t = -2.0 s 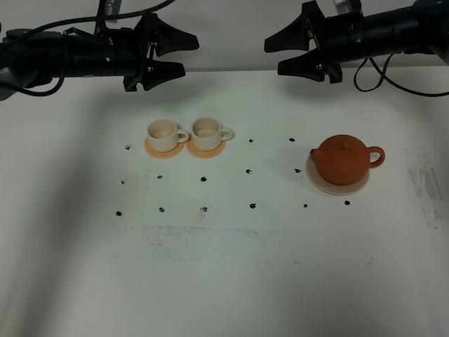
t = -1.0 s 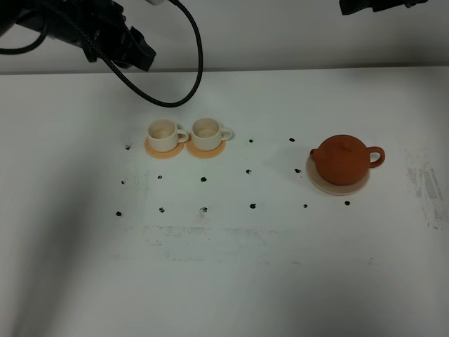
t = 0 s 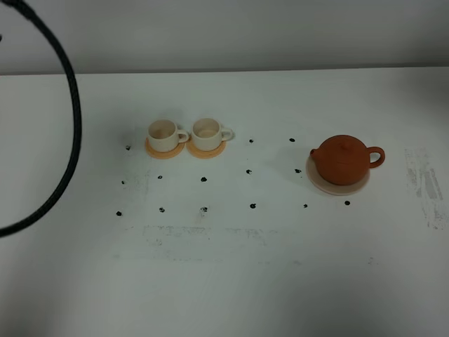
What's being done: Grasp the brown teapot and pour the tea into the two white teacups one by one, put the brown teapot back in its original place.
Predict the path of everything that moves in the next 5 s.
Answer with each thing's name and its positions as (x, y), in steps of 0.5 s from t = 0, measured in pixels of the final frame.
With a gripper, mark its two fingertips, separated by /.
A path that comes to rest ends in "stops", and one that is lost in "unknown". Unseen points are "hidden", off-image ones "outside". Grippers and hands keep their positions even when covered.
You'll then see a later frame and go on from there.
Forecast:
right gripper: outside (427, 103)/(448, 107) (422, 117)/(444, 122) (425, 127)/(446, 132) (419, 132)/(444, 142) (407, 130)/(436, 143) (393, 129)/(421, 141) (380, 133)/(408, 142) (367, 109)/(394, 117) (361, 112)/(384, 121) (353, 125)/(374, 137)

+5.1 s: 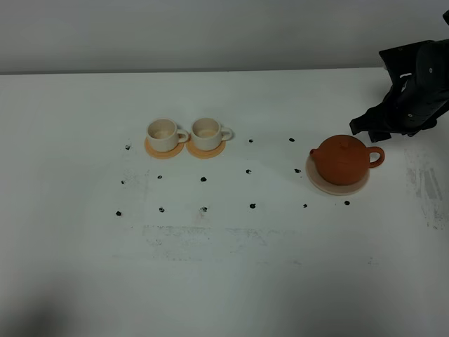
right gripper: (352, 128)/(373, 140) (355, 134)/(376, 145) (360, 134)/(382, 150) (360, 132)/(382, 148) (358, 134)/(380, 148) (363, 133)/(386, 146) (372, 112)/(397, 120) (384, 121)/(410, 125) (387, 160)/(411, 166) (372, 182)/(396, 187) (367, 192)/(392, 195)

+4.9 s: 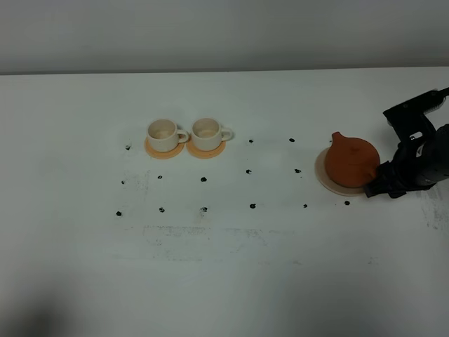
right gripper: (367, 192)/(391, 195) (369, 192)/(393, 196) (377, 171)/(405, 179) (352, 166)/(376, 177) (345, 161)/(369, 173) (341, 159)/(366, 173) (338, 163)/(363, 177) (336, 170)/(361, 188) (336, 171)/(361, 189) (341, 180)/(371, 188) (340, 180)/(370, 188)

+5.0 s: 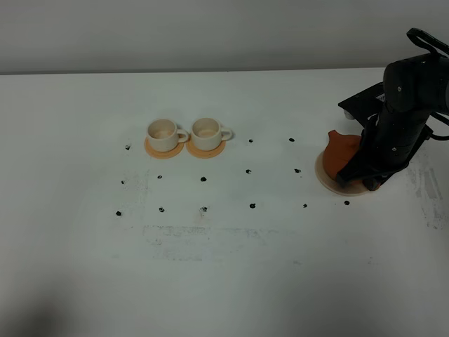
brown teapot: (351, 160) (349, 158) (349, 157) (350, 161) (350, 161) (349, 161) (348, 158) (349, 158) (352, 159) (355, 159) (362, 149)
right gripper: (340, 180)/(370, 188) (338, 176)/(368, 185) (339, 177)/(367, 185) (342, 184)/(369, 187) (342, 187)/(369, 186) (342, 188)/(369, 185) (342, 182)/(369, 178) (344, 185)/(370, 176) (346, 193)/(372, 173) (350, 193)/(375, 172) (373, 168)/(380, 161)

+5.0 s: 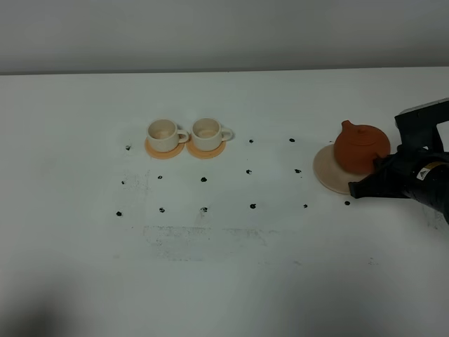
brown teapot: (363, 150) (358, 148) (336, 137) (296, 130) (263, 127) (248, 124) (236, 128) (235, 131) (234, 133) stops
right gripper: (373, 168)/(380, 161) (369, 166)/(377, 158) (349, 154)/(356, 146) (311, 145)/(317, 137) (280, 139)/(286, 131) (266, 134)/(271, 126) (253, 136)/(258, 129) stops

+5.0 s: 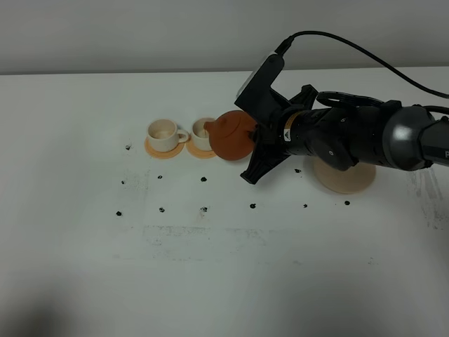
brown teapot: (235, 135) (233, 127) (234, 129) (235, 128) (236, 125) (238, 123) (242, 122) stops
right gripper: (251, 138)/(255, 131) (250, 131)/(254, 123) (252, 131)/(255, 123) (253, 129)/(257, 121) (254, 126)/(257, 118) (257, 123)/(260, 116) (261, 123)/(264, 115) stops

